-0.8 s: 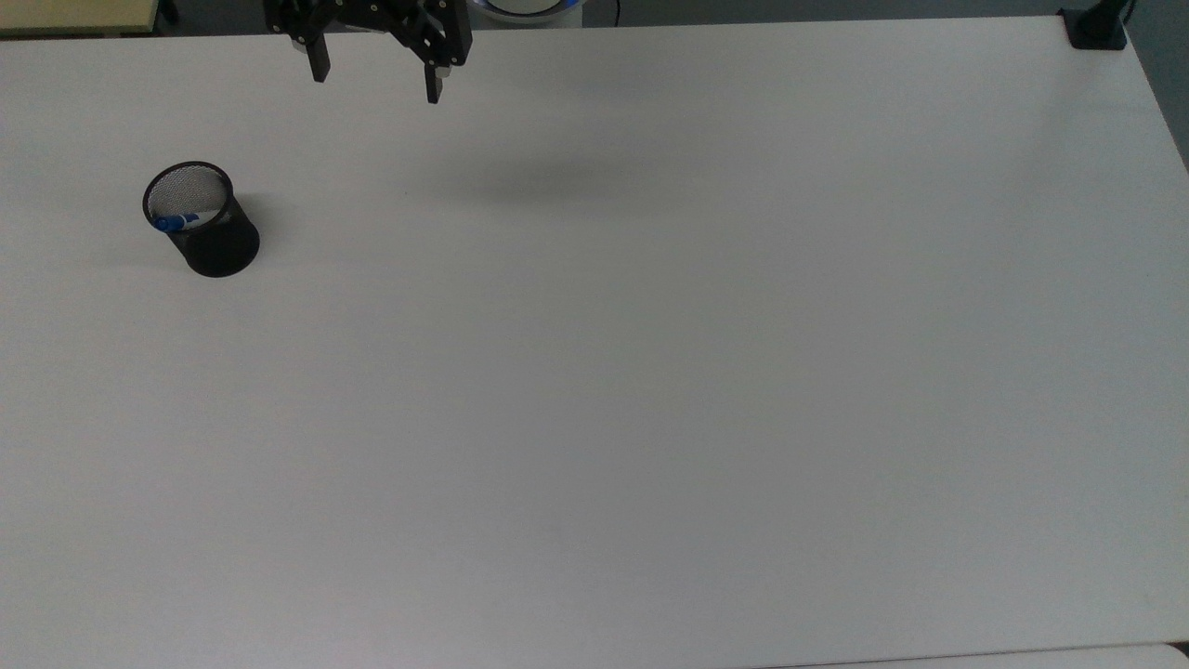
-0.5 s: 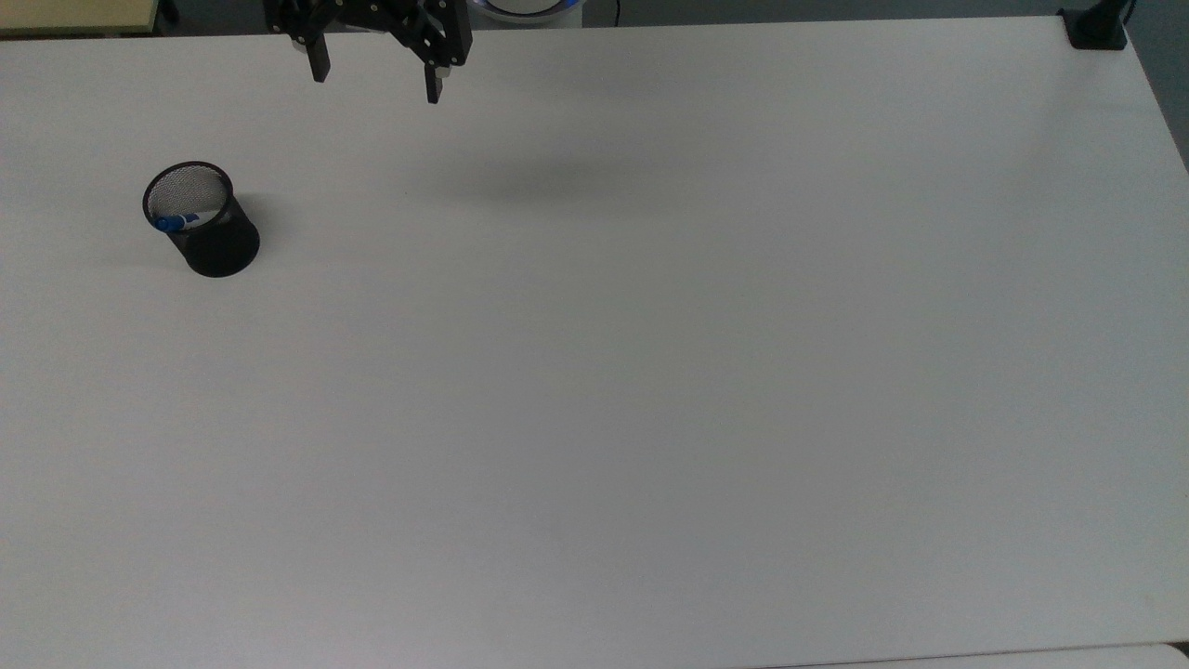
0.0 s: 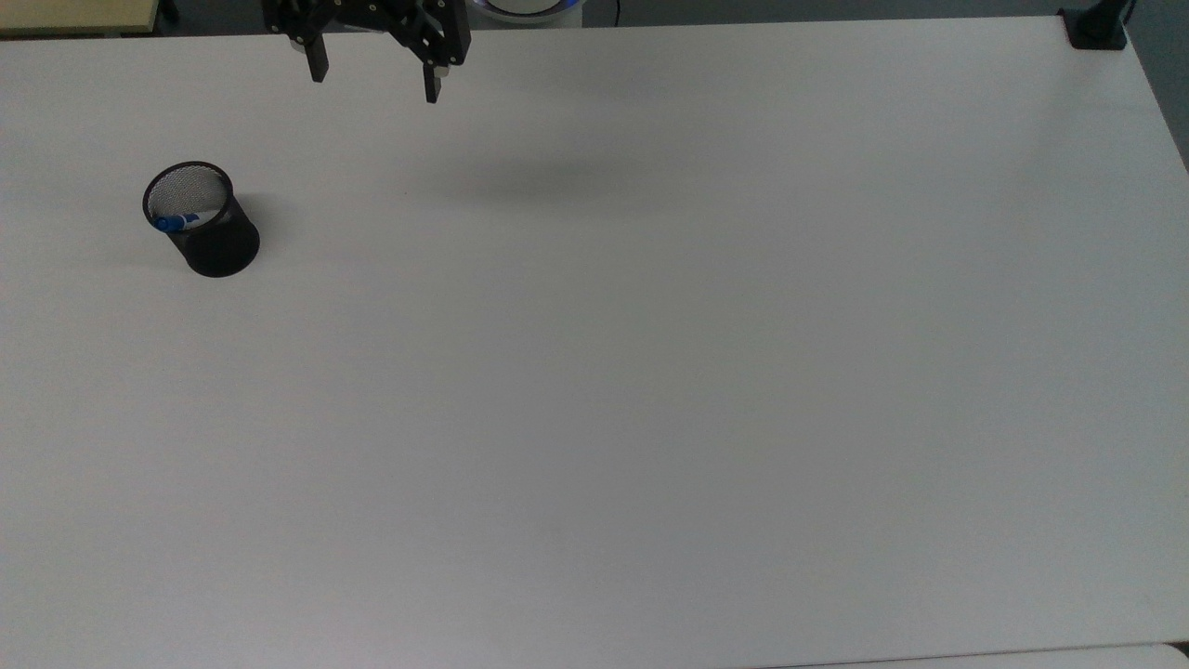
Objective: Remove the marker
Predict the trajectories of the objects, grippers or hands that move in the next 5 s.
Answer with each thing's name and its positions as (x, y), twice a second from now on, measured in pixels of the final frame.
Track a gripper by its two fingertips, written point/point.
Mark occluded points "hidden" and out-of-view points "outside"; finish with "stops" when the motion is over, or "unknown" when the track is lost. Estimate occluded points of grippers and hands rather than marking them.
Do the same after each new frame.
blue and white marker: (195, 221) (195, 221) (195, 221) (197, 220) (204, 197) (191, 205) (190, 206) (190, 206) (189, 206) (175, 192) (126, 148)
gripper: (325, 77)/(428, 95) (180, 54)/(288, 64) (112, 149)/(209, 164) (145, 229)/(210, 243) (151, 232)/(154, 232) (147, 169)/(161, 172) (110, 125)/(158, 164) (134, 125)/(169, 166) (144, 162)/(169, 199) (148, 181)/(154, 190) (91, 137)/(98, 147)

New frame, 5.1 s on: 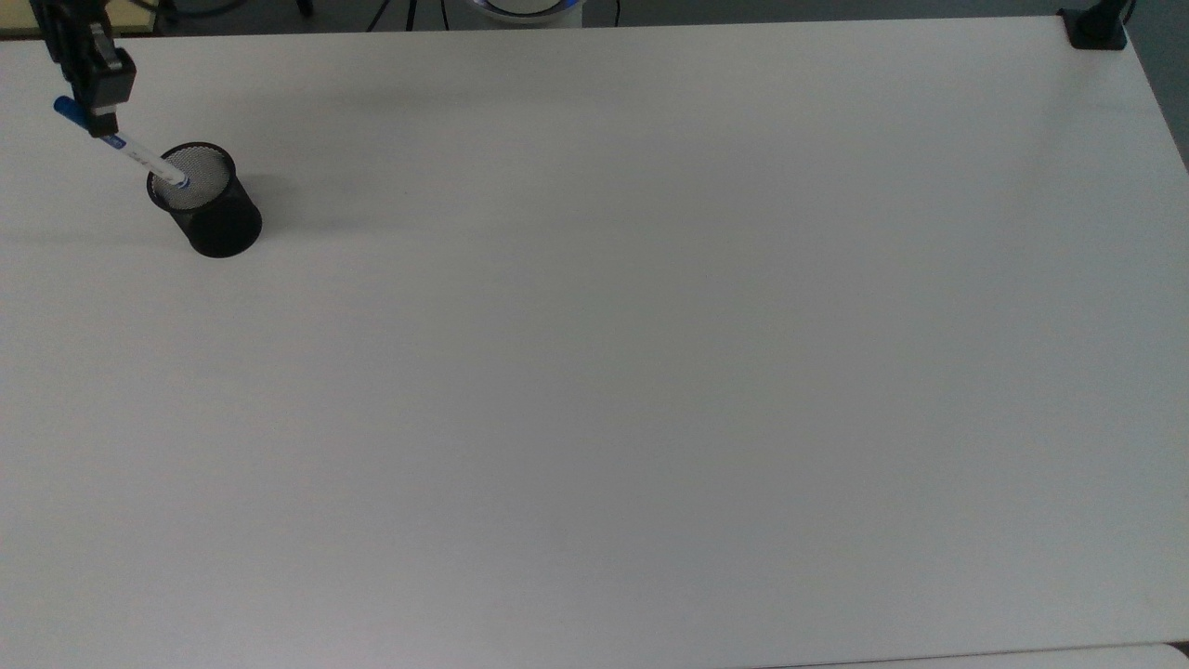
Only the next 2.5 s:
blue and white marker: (121, 143) (344, 130) (453, 183) (477, 257) (474, 266) (464, 266)
gripper: (93, 127)/(100, 136) (328, 126)/(345, 130) (452, 203)/(467, 201) (470, 289)/(484, 289) (440, 287)/(500, 289) (350, 124)/(448, 147)

